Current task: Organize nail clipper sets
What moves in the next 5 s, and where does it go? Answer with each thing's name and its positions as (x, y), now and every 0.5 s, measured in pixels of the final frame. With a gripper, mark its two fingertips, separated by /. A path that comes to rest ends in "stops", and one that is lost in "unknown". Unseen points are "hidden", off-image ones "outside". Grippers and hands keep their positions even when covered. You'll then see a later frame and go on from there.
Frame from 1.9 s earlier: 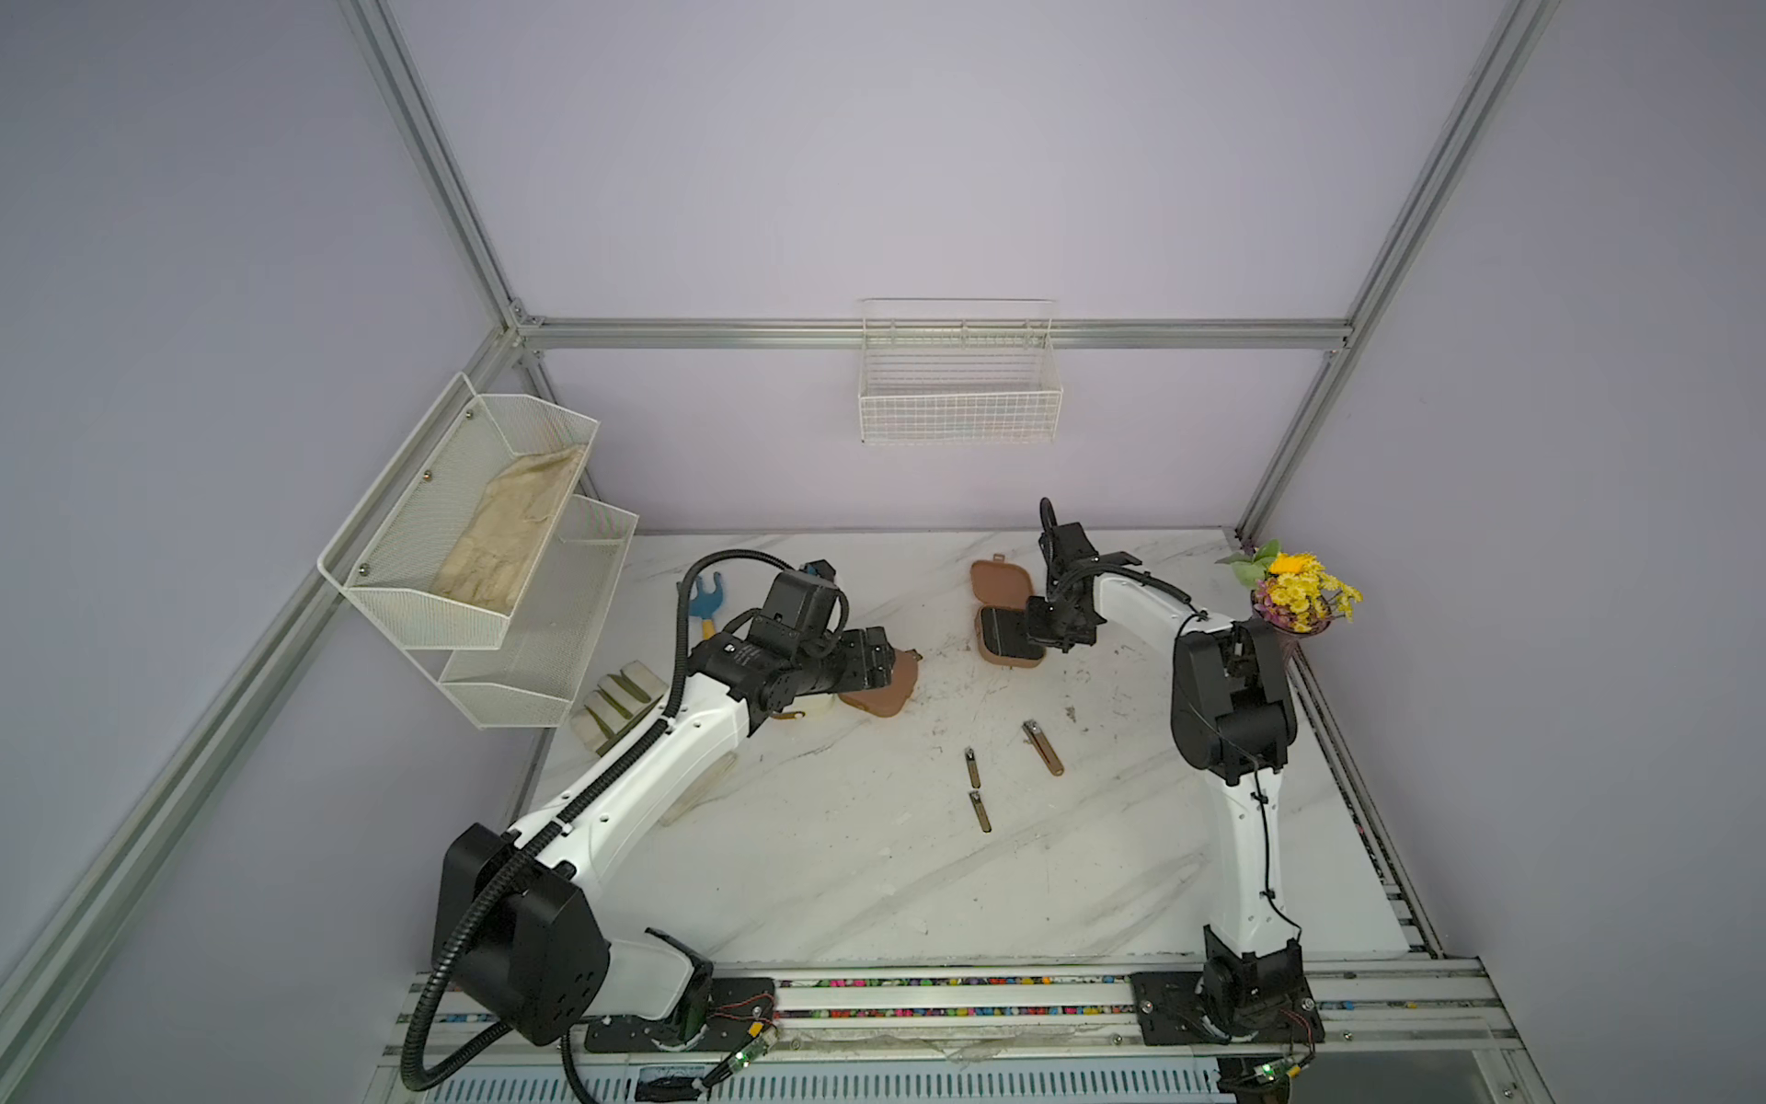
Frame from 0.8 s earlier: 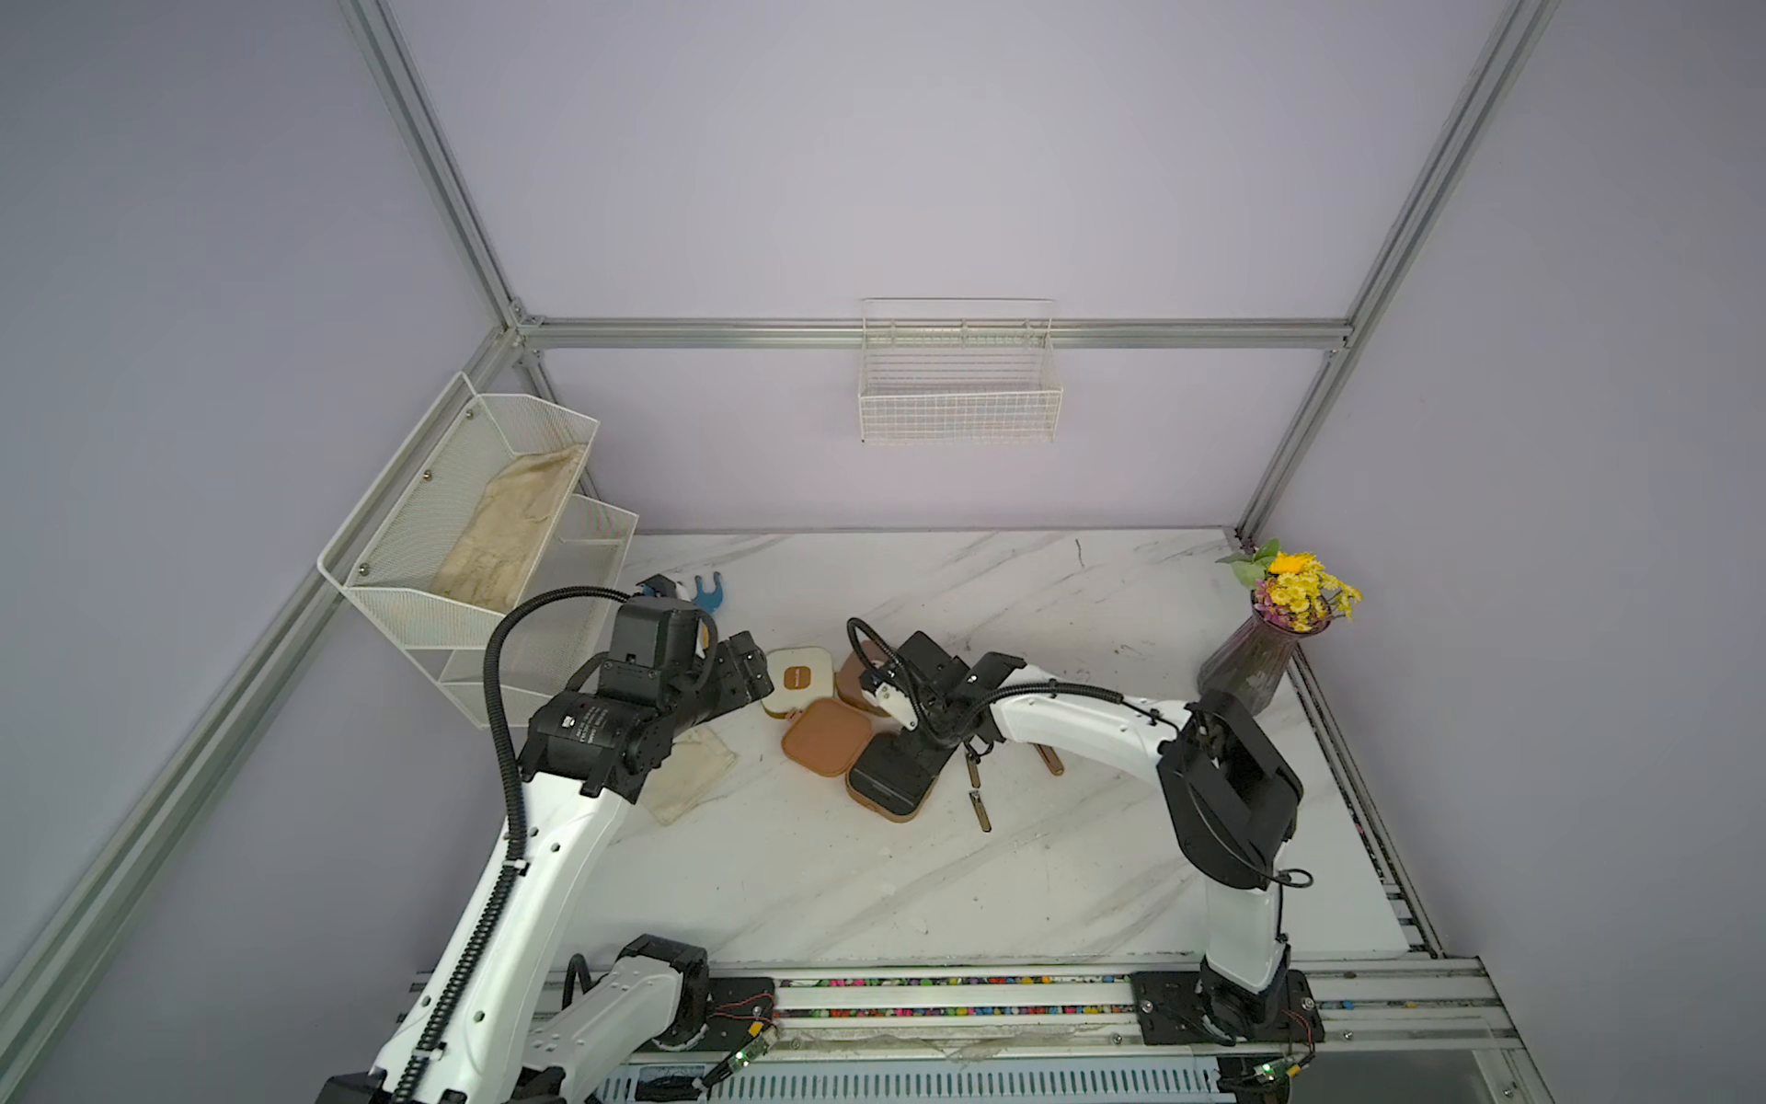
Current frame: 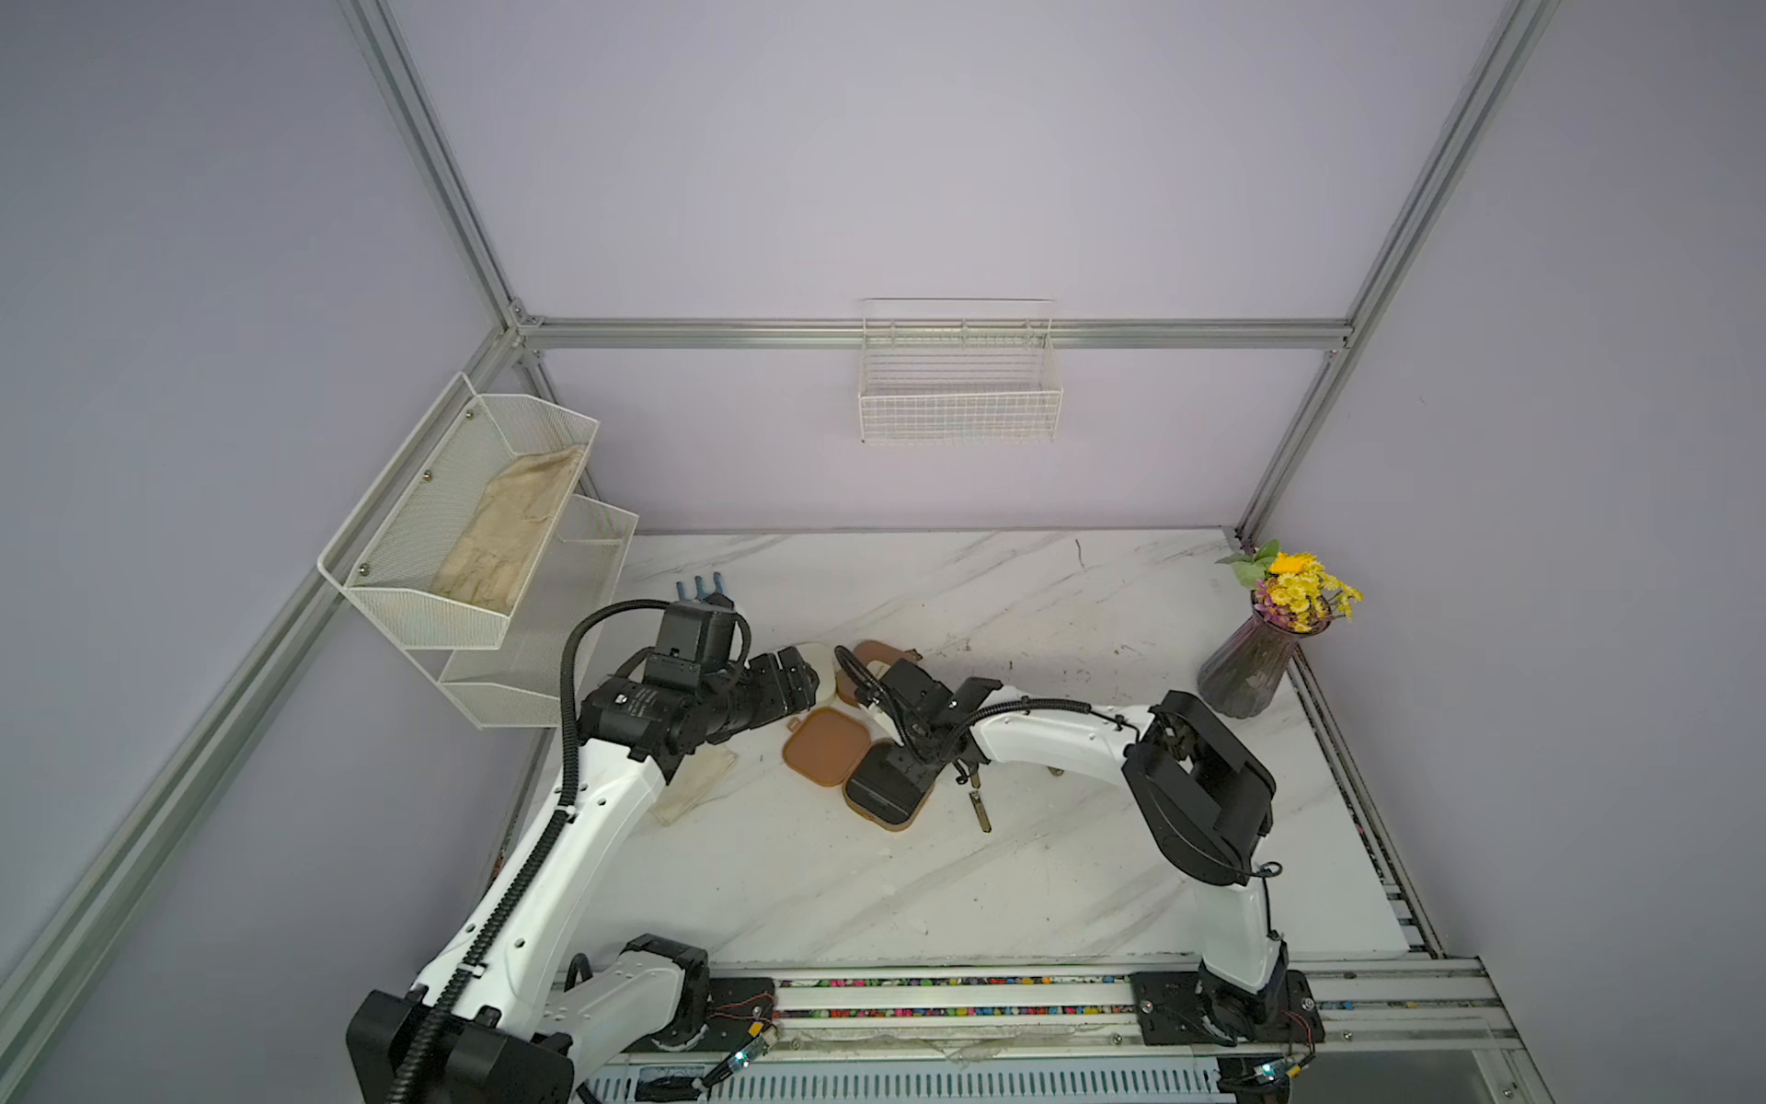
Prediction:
large brown nail clipper: (1043, 745) (1043, 745) (1043, 745) (1044, 745) (1035, 742) hidden hidden hidden hidden (864, 798) (864, 798)
robot's left gripper: (759, 703)/(817, 679) (784, 720)/(843, 698) (792, 722)/(850, 700) (796, 735)/(852, 713) (794, 771)/(847, 744) (772, 786)/(822, 752) (769, 789)/(818, 754) (770, 790)/(819, 754) (773, 790)/(822, 755) (773, 820)/(821, 786) (772, 829)/(818, 796)
robot's right gripper: (911, 757)/(918, 748) (967, 713)/(1005, 692) (1031, 751)/(1069, 737) (1041, 750)/(1052, 747) (997, 744)/(1005, 739) (894, 792)/(900, 783) (887, 792)/(893, 783) (885, 795)/(892, 787) (885, 797)/(891, 788) (871, 797)/(878, 789) (856, 788)/(864, 781)

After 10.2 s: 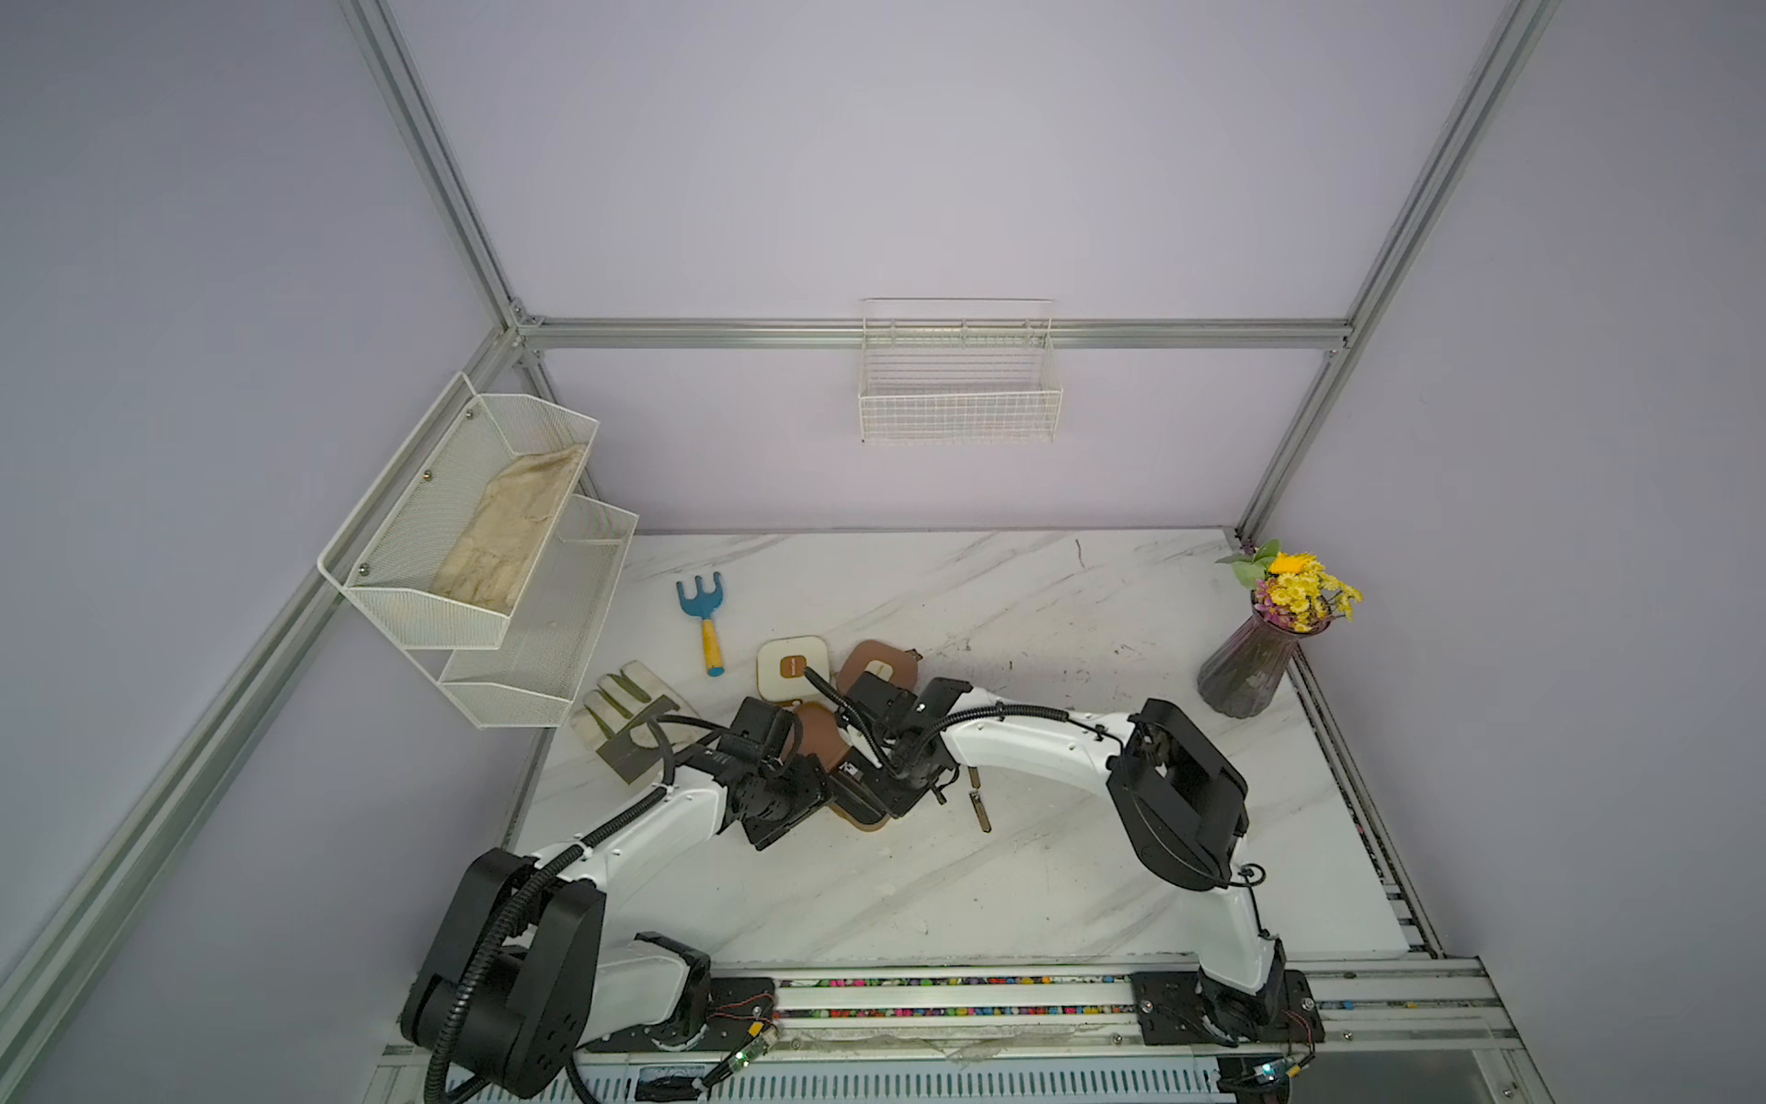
robot's right gripper: (887, 803)/(894, 795) (882, 802)/(890, 795) (877, 802)/(888, 792) (864, 805)/(877, 793) (858, 784)/(870, 774) (870, 769)/(879, 764) (860, 782)/(872, 776) stops

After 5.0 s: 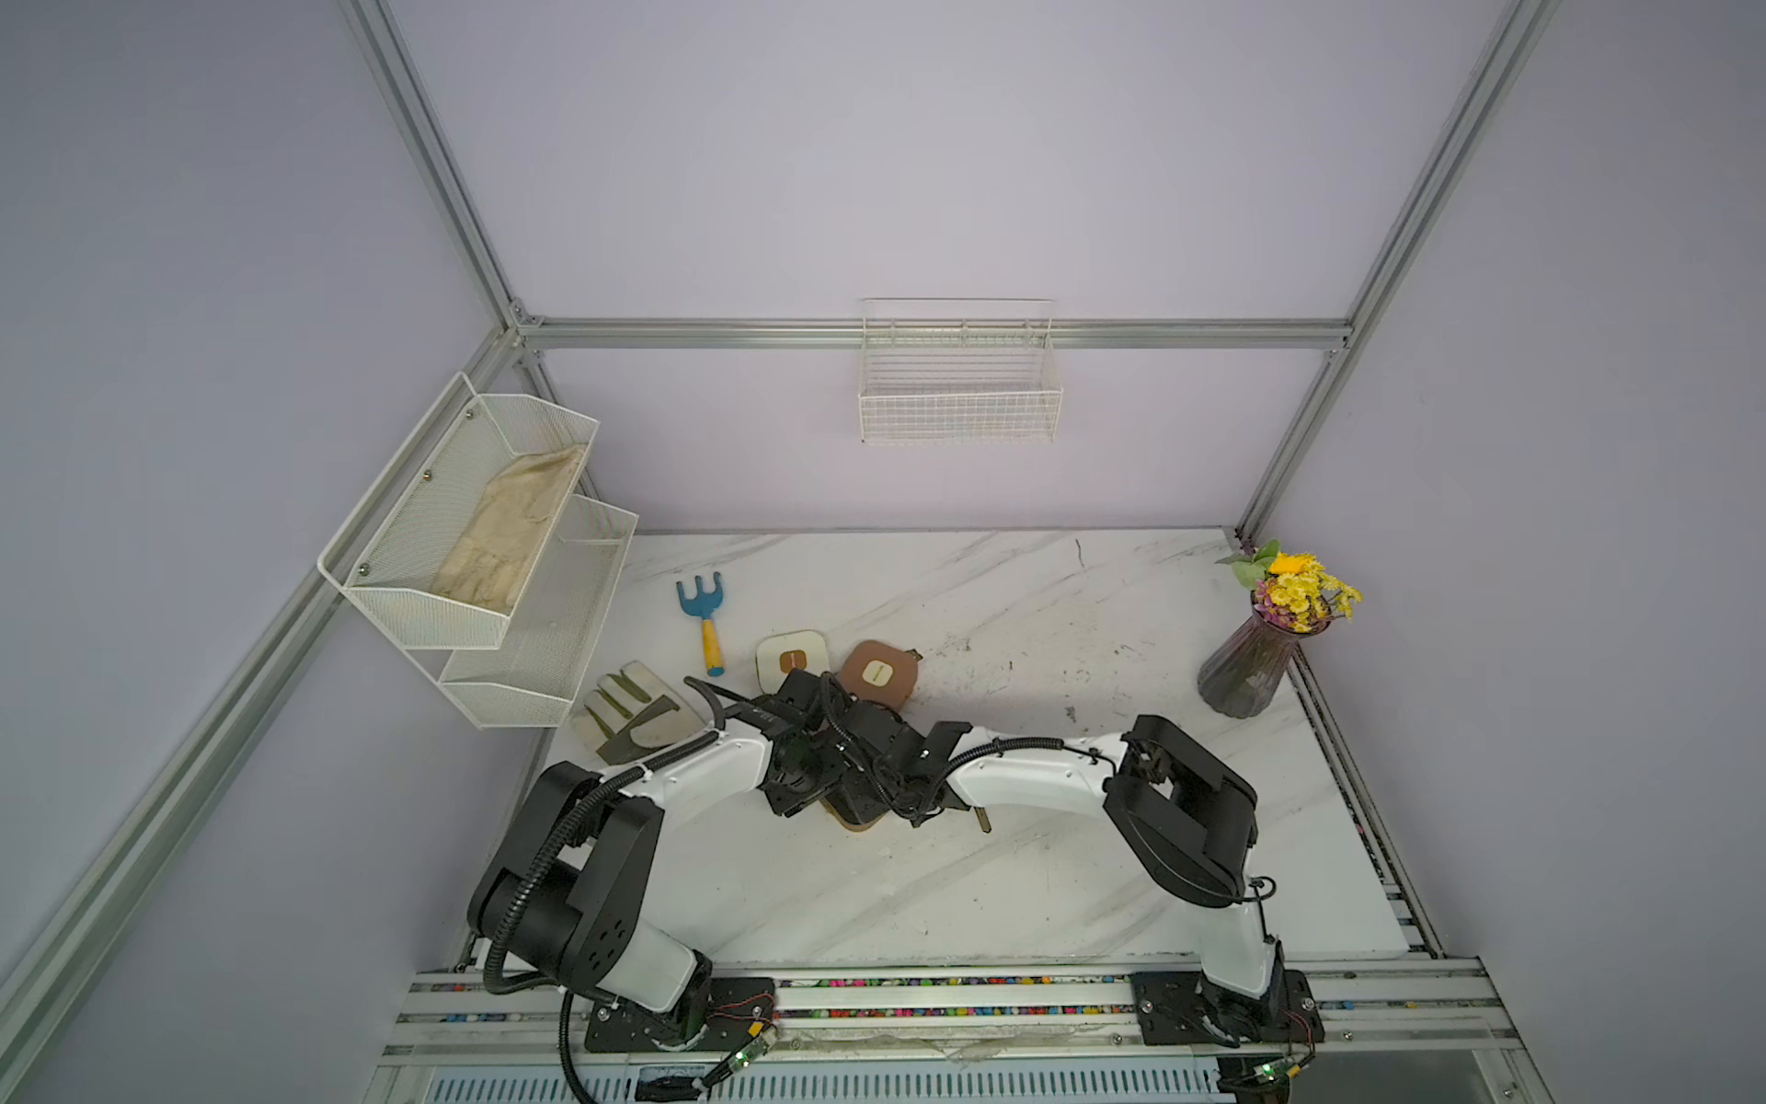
robot's left gripper: (810, 809)/(840, 790) (806, 804)/(838, 788) (781, 803)/(827, 784) (746, 784)/(798, 756) (726, 787)/(777, 756) (724, 791)/(774, 760) (728, 797)/(777, 765) (736, 794)/(788, 762) (754, 787)/(806, 757) (766, 776)/(817, 749) (770, 771)/(820, 745)
robot's right gripper: (858, 795)/(867, 790) (857, 803)/(877, 792) (840, 797)/(864, 785) (831, 803)/(854, 791) (838, 807)/(857, 797) (841, 809)/(852, 803) (839, 808)/(863, 795) (868, 758)/(906, 740) (958, 754)/(991, 746) (951, 755)/(979, 750) (965, 767)/(982, 765)

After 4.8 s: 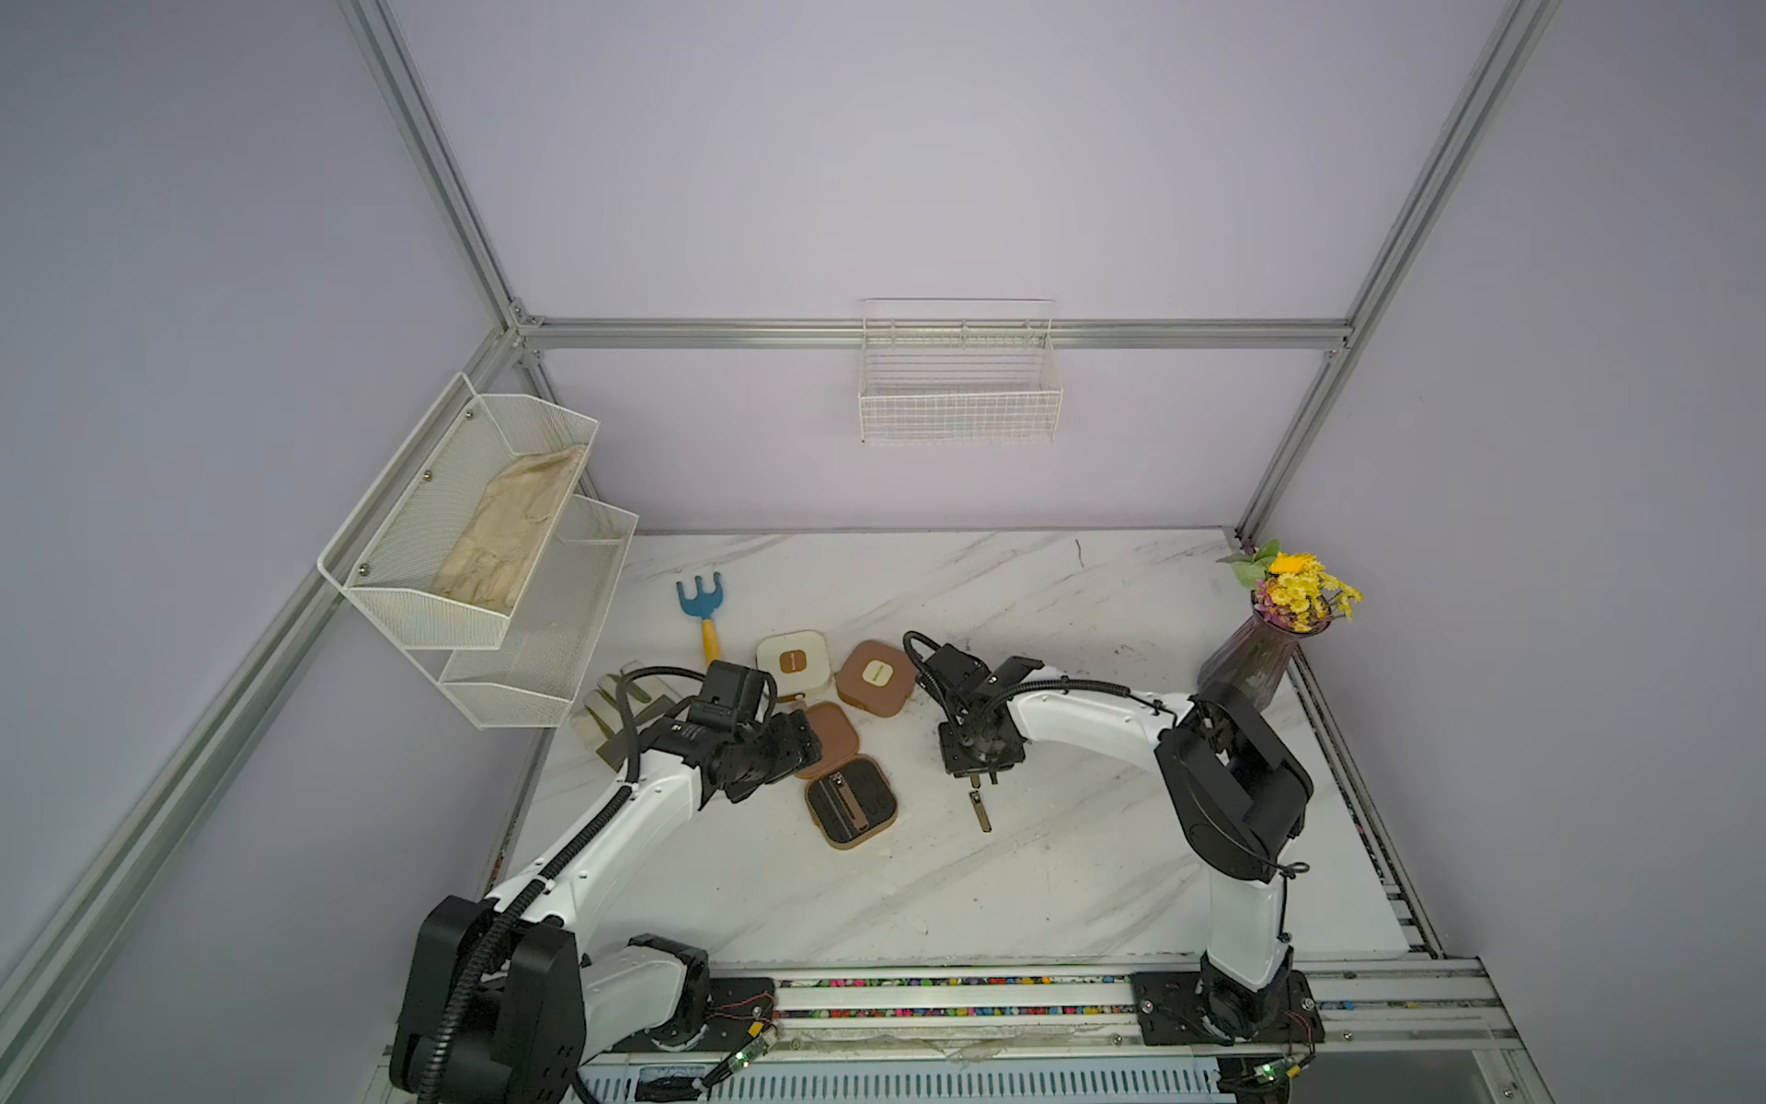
robot's left gripper: (769, 771)/(819, 744) (771, 774)/(820, 747) (772, 774)/(822, 748) (776, 775)/(823, 749) (777, 784)/(820, 760) (779, 794)/(819, 771) (781, 801)/(821, 779) stops
robot's right gripper: (961, 763)/(982, 760) (967, 770)/(982, 768) (969, 772)/(976, 771) (925, 737)/(931, 736) (865, 796)/(872, 792) stops

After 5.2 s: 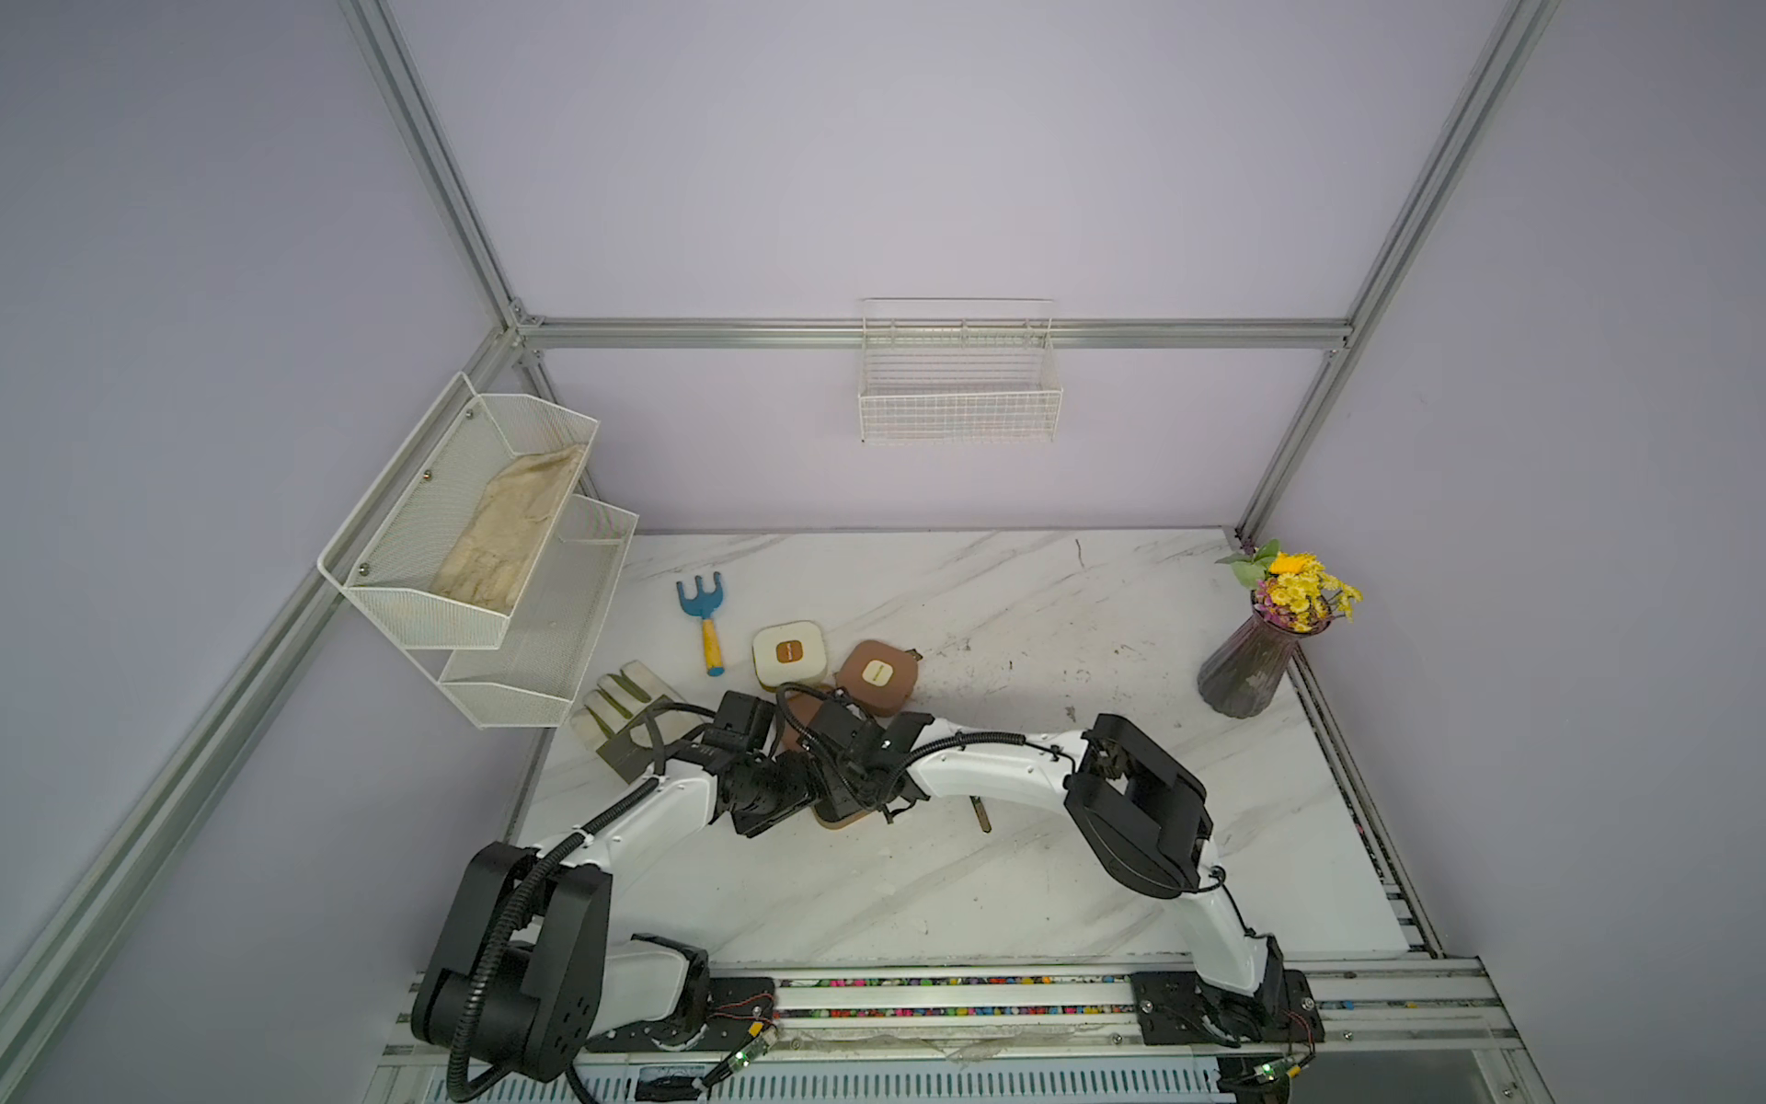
robot's right gripper: (860, 788)/(867, 786) (851, 780)/(865, 773) (849, 776)/(867, 767) (850, 768)/(859, 763) (900, 773)/(926, 763) (962, 808)/(993, 796) (974, 821)/(998, 813) (971, 819)/(989, 813) (973, 818)/(981, 816) (918, 764)/(925, 761) (869, 772)/(876, 769)

